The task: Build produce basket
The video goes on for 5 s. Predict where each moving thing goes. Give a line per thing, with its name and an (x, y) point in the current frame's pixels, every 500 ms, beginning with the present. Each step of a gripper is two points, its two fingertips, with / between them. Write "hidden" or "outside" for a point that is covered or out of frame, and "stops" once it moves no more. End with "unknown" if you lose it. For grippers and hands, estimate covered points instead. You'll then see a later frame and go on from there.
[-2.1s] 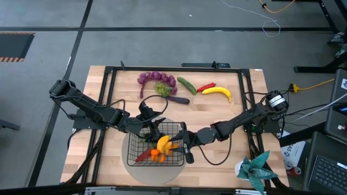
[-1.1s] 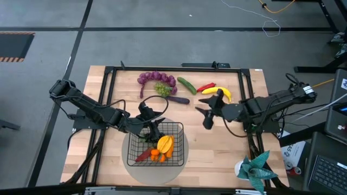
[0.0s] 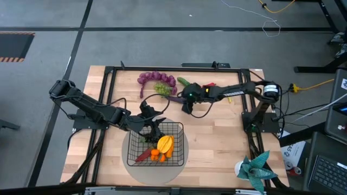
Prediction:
purple eggplant: (177, 100) (177, 100) (177, 100) (178, 100) (179, 100) (180, 100) (181, 106) (178, 128) (172, 146) (165, 144) (172, 150)
robot's right gripper: (183, 102)/(185, 97) (182, 103)/(184, 97) (181, 103)/(183, 98) (180, 105)/(183, 96) (182, 104)/(186, 96) (183, 104)/(185, 102) (187, 107)/(188, 104) (186, 135)/(185, 130) (179, 150)/(178, 146) (171, 147)/(171, 141) (171, 148)/(170, 137)

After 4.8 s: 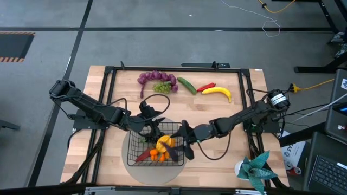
purple eggplant: (170, 152) (176, 147) stops
green grape bunch: (163, 88) (163, 88) (163, 88) (163, 88) (163, 88) (163, 88) (163, 87) (164, 86) (169, 90) (171, 93) (170, 94)
robot's left gripper: (164, 112)/(166, 117) (164, 112)/(166, 117) (163, 112)/(166, 117) (163, 106)/(165, 111) (156, 89)/(161, 93) (156, 86)/(163, 90) (156, 83)/(164, 86) (155, 87)/(163, 90) (160, 92)/(163, 94) (167, 97)/(167, 97) (169, 90)/(170, 92)
robot's right gripper: (171, 148)/(170, 138) (173, 145)/(173, 133) (187, 125)/(189, 115) (194, 121)/(196, 111) (195, 121)/(198, 111) stops

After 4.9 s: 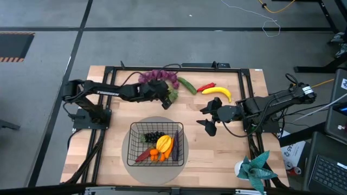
green grape bunch: (170, 94) (170, 94) (171, 94) (174, 97) (173, 106) (168, 116) (163, 125) (162, 130) (160, 134) (160, 138) (160, 138)
robot's left gripper: (170, 91)/(171, 92) (165, 90)/(169, 96) (165, 94)/(169, 99) (174, 100)/(174, 101) (171, 114)/(171, 115) (160, 130)/(160, 132) (160, 132)/(161, 135) (162, 133)/(162, 136) (162, 132)/(162, 138) (158, 143)/(158, 149) (158, 139)/(157, 145)

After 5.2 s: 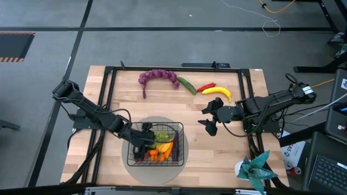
green grape bunch: (160, 139) (161, 138) (158, 136) (155, 135) (152, 134) (150, 133) stops
robot's left gripper: (157, 143)/(155, 149) (159, 141)/(158, 148) (156, 135)/(155, 143) (146, 131)/(145, 140) (146, 135)/(145, 144) (155, 140)/(153, 150) (159, 137)/(158, 147) (160, 135)/(159, 145) (151, 127)/(151, 137) (142, 120)/(141, 129) (138, 111)/(135, 120)
robot's right gripper: (198, 121)/(202, 112) (198, 122)/(202, 112) (198, 121)/(202, 112) (198, 122)/(202, 112) (198, 122)/(202, 112) (198, 122)/(202, 112) (198, 119)/(202, 110) (198, 108)/(204, 101) (202, 102)/(209, 96) (199, 102)/(206, 96) (199, 102)/(206, 95)

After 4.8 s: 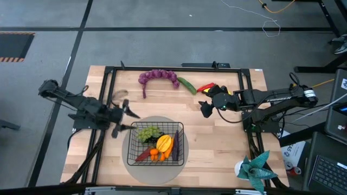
green cucumber: (187, 85) (187, 85) (187, 85) (187, 84) (188, 81) (189, 78) (186, 87) (177, 116) (169, 135) stops
robot's left gripper: (141, 119)/(138, 128) (138, 109)/(136, 118) (140, 109)/(138, 118) stops
robot's right gripper: (199, 102)/(206, 95) (199, 100)/(206, 93) (201, 94)/(207, 87) (192, 87)/(198, 80) (187, 87)/(193, 81) (188, 88)/(193, 83) (187, 78)/(189, 75) (177, 119)/(175, 115) (171, 135)/(168, 131) (170, 138)/(165, 129) (192, 80)/(199, 73)

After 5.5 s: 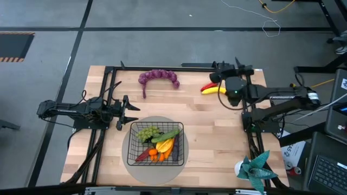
yellow banana: (219, 92) (219, 92) (219, 92) (221, 90) (216, 93) (207, 104) (202, 108) stops
robot's right gripper: (223, 61)/(235, 58) (214, 75)/(222, 71) (210, 92)/(216, 87) (214, 94)/(220, 88) (211, 100)/(215, 93) (197, 114)/(198, 106) (207, 113)/(206, 105) (207, 102)/(207, 94) (199, 103)/(201, 95) (201, 109)/(200, 101) (202, 110)/(201, 102)

